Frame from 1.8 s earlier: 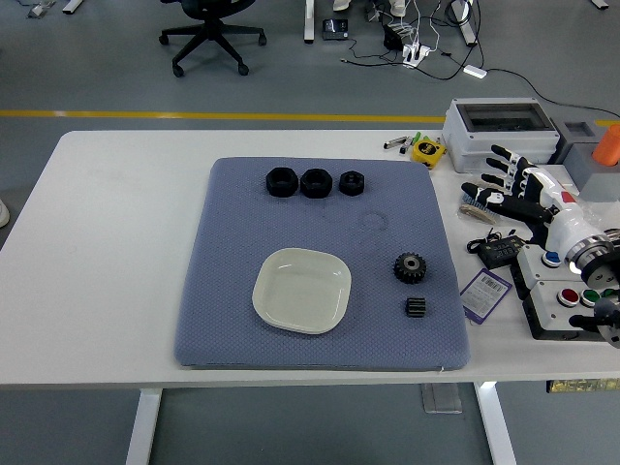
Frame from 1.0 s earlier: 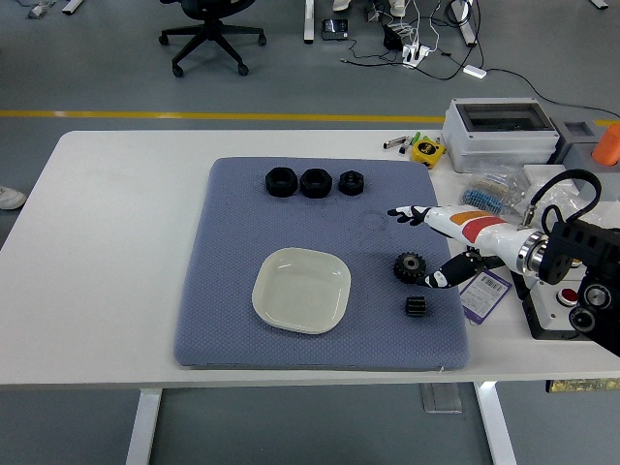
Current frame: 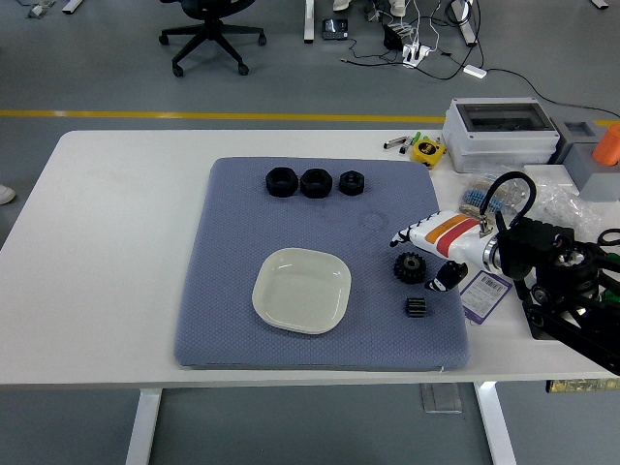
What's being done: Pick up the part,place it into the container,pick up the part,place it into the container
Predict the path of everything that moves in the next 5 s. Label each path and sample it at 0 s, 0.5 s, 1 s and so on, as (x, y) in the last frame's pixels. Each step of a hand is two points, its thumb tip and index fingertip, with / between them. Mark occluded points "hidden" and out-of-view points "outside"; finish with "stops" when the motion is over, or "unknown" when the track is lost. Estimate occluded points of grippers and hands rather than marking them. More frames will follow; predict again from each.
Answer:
large black gear: (410, 267) (410, 267) (411, 268) (404, 261) (363, 247) (312, 283) (285, 306) (280, 308) stops
five-fingered robot hand: (426, 286)/(391, 244) (424, 288)/(396, 250) (422, 286)/(399, 256) (409, 279)/(396, 249) (369, 269)/(355, 234) (324, 292)/(308, 255) (322, 302)/(299, 241) (372, 308)/(354, 252) (409, 318)/(401, 282) (415, 320)/(415, 294) (412, 319)/(415, 296)

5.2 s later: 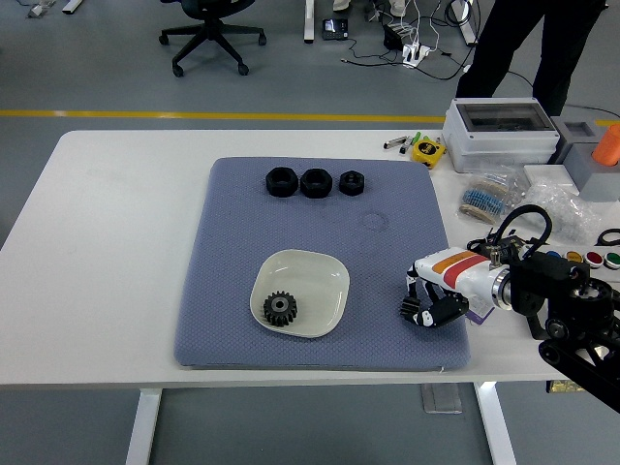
small black gear: (410, 307) (380, 291) (320, 284) (306, 292) (300, 294) stops
five-fingered robot hand: (410, 318)/(413, 296) (379, 304)/(382, 281) (322, 293)/(319, 268) (318, 283)/(298, 249) (334, 237)/(312, 199) (367, 166)/(366, 107) (428, 133)/(432, 72) (540, 118)/(510, 108) (580, 112)/(531, 114) (548, 129)/(534, 116) (525, 127)/(521, 115)

